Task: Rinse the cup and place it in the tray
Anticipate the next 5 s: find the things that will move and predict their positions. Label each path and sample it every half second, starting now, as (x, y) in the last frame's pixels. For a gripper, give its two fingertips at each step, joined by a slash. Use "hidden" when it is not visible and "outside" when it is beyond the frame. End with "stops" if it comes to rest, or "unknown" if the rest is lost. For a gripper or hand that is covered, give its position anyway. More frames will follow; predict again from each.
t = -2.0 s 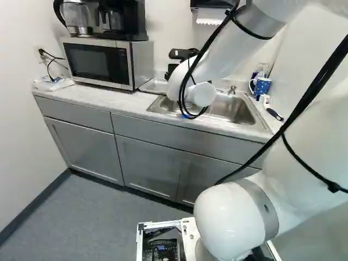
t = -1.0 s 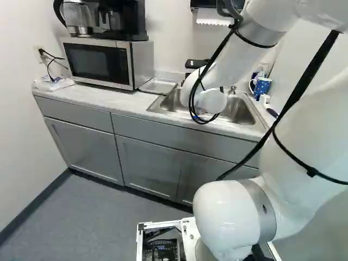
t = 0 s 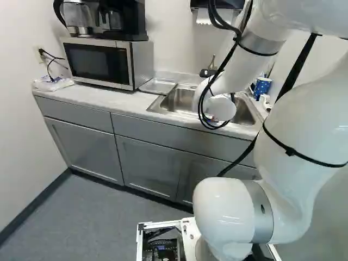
robot gripper: (198, 95)/(213, 96) (203, 95)/(217, 96) (207, 95)/(221, 96) stops

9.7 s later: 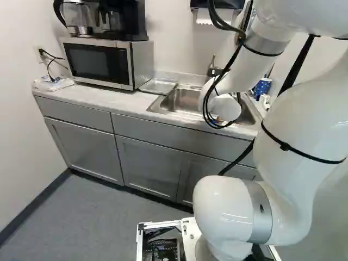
robot gripper: (205, 95)/(219, 96) (198, 94)/(212, 95) (191, 92)/(205, 93) (185, 88)/(200, 89) (181, 84)/(195, 85) (177, 79)/(192, 80) (176, 73)/(190, 74) (175, 68)/(189, 69) (175, 63)/(189, 65) (175, 62)/(188, 66) (176, 60)/(187, 68)

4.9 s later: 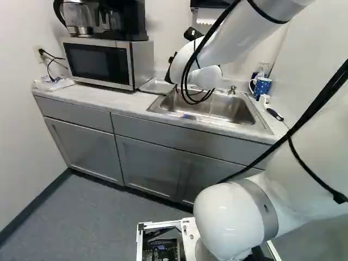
dark cup: (176, 70) (175, 68) (173, 67) (173, 65) (173, 64) stops
robot gripper: (176, 60)/(187, 68) (177, 59)/(186, 69) (178, 58)/(184, 70) (180, 57)/(183, 71) (181, 57)/(182, 71) (183, 57)/(181, 71) (184, 57)/(179, 70) (185, 58)/(178, 70) (185, 58)/(178, 70) (184, 57)/(179, 70) (182, 57)/(181, 70)

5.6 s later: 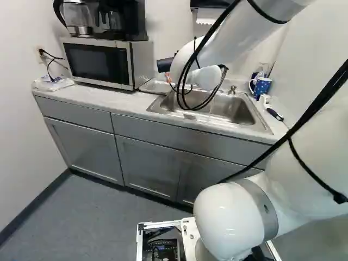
dark cup: (172, 64) (173, 66) (173, 67) (175, 69) (177, 70) (178, 70) (177, 69) (172, 67) (170, 69) (167, 71) (165, 74)
robot gripper: (181, 57)/(182, 71) (179, 57)/(184, 71) (178, 58)/(185, 70) (177, 59)/(186, 69) (175, 61)/(187, 68) (174, 63)/(188, 65) (171, 63)/(185, 64) (166, 61)/(179, 62) (164, 63)/(177, 64) (161, 66)/(174, 67) (159, 68)/(171, 69)

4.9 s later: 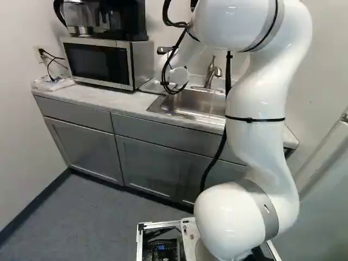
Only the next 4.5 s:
robot gripper: (159, 67)/(171, 69) (158, 71)/(170, 72) (158, 72)/(171, 73) (155, 71)/(174, 73) (154, 69)/(175, 71) (153, 65)/(176, 67) (154, 61)/(177, 62) (158, 57)/(182, 59) (164, 54)/(188, 56) (168, 52)/(193, 54)

